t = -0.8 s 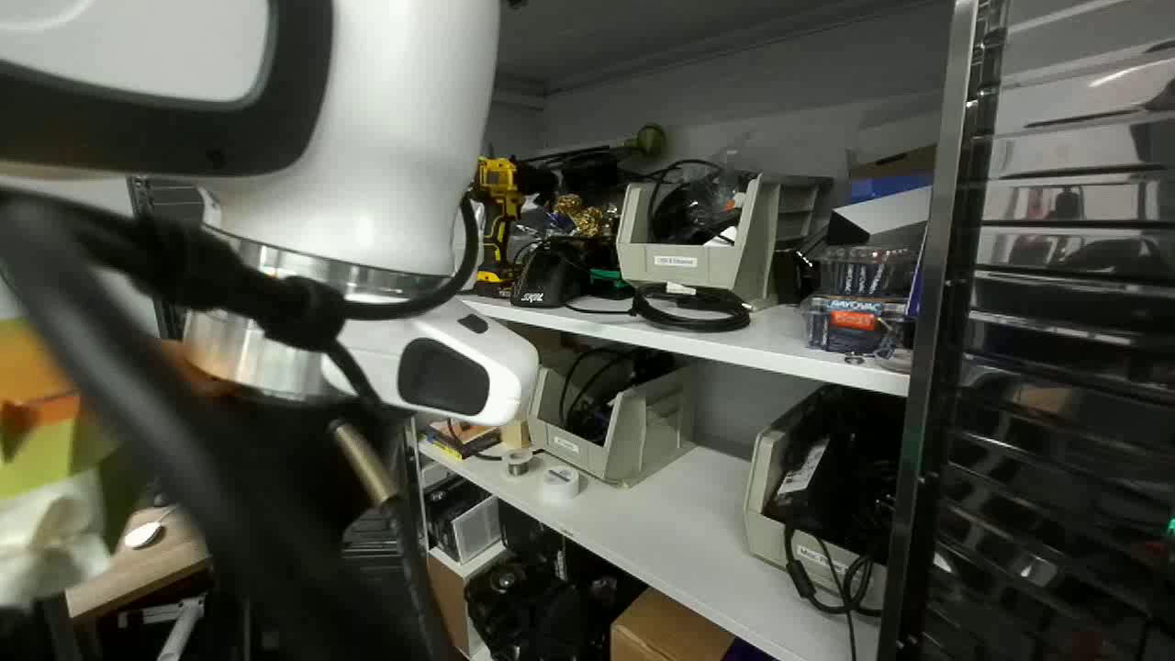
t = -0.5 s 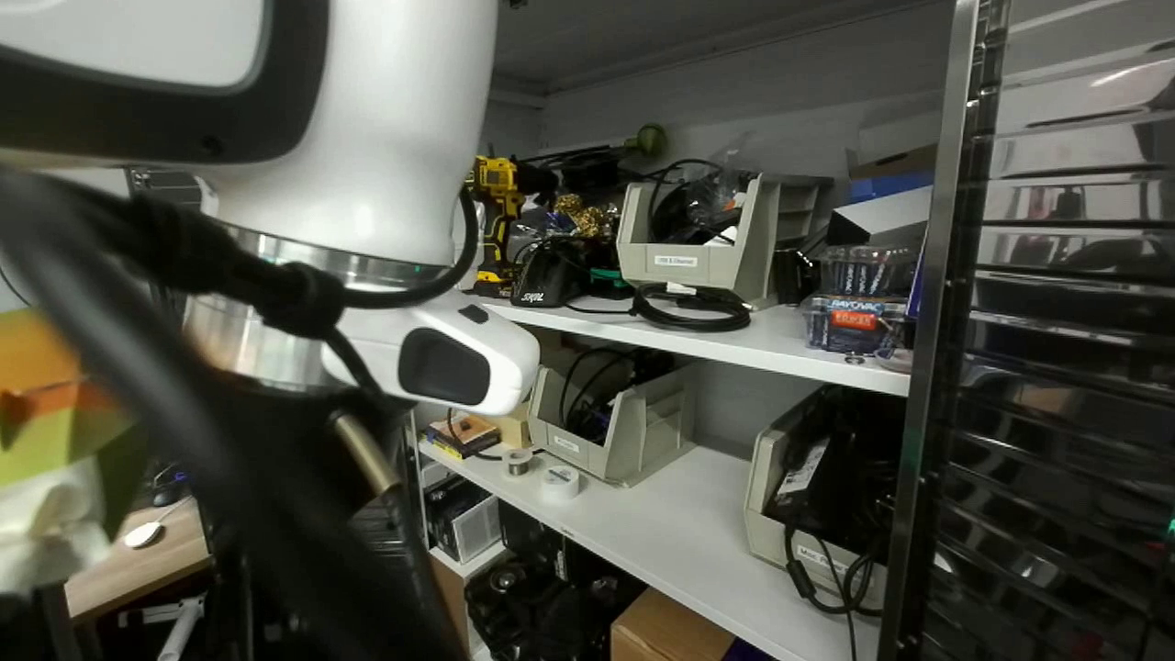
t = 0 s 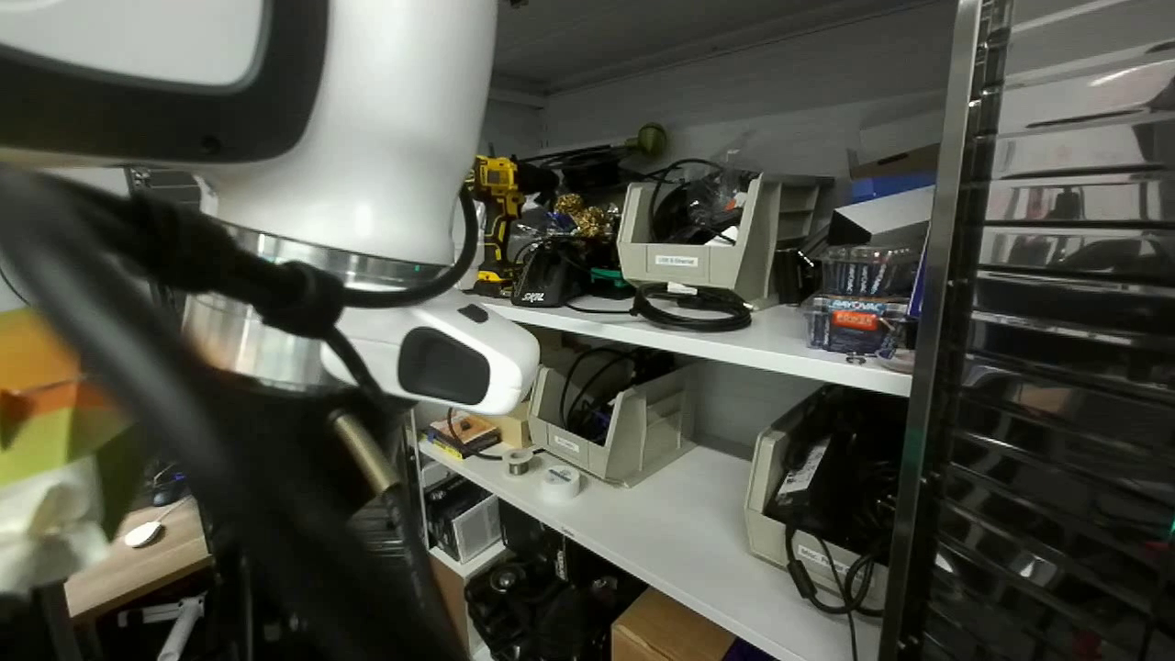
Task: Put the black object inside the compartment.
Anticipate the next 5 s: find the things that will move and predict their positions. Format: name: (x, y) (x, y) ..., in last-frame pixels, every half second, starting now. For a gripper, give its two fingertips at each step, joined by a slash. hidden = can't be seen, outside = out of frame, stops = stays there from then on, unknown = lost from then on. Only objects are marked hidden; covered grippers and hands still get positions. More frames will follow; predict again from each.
coiled black cable: (685, 307) (685, 307) (685, 307) (685, 307) (685, 307) (685, 307) (685, 307) (685, 307) (685, 307) (672, 310) (650, 302)
gripper: outside/(235, 645) outside/(310, 604) (473, 528)/(437, 466) (572, 403)/(549, 360) (631, 338)/(627, 295) (665, 320)/(669, 279) (674, 329)/(680, 292) (683, 335)/(687, 300) (676, 339)/(679, 315) (675, 338)/(676, 332) (654, 339)/(655, 333)

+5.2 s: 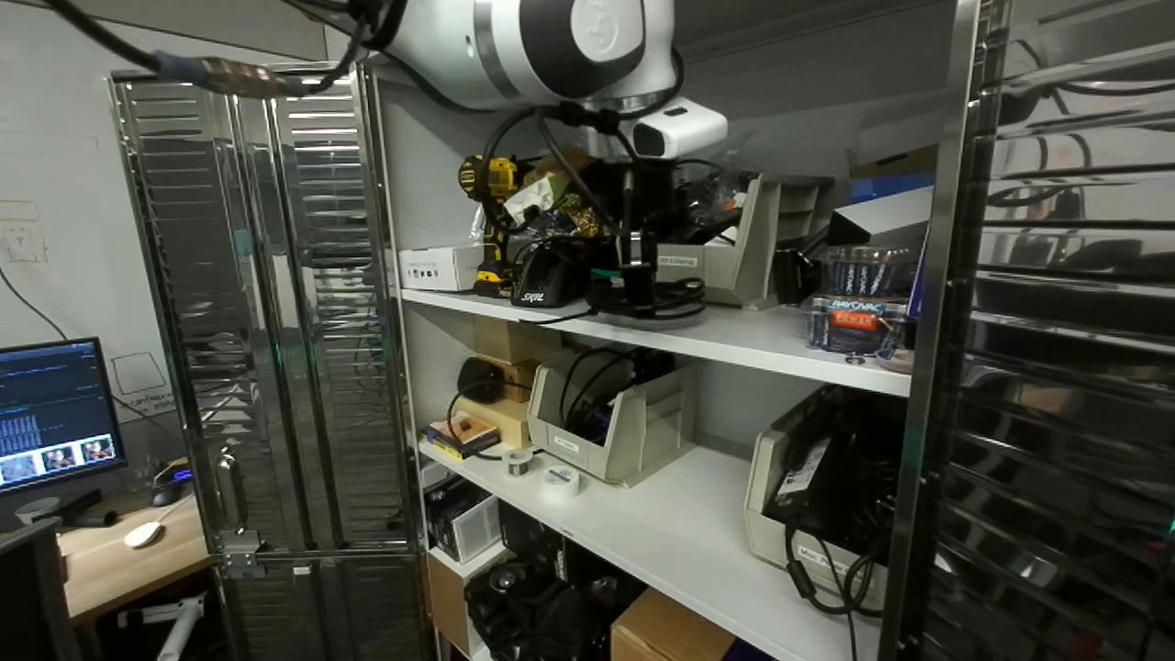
coiled black cable: (641, 294) (653, 244) (674, 193) (695, 155) (716, 163) (726, 162) (722, 173) (712, 189) stops
gripper: (647, 323)/(647, 317) (638, 272)/(637, 265) (663, 227)/(662, 218) (684, 189)/(683, 181) (707, 195)/(706, 187) (716, 178)/(717, 170) (720, 200)/(723, 174) (684, 205)/(688, 159) (669, 226)/(665, 184) (619, 268)/(607, 228) (433, 326)/(426, 278)

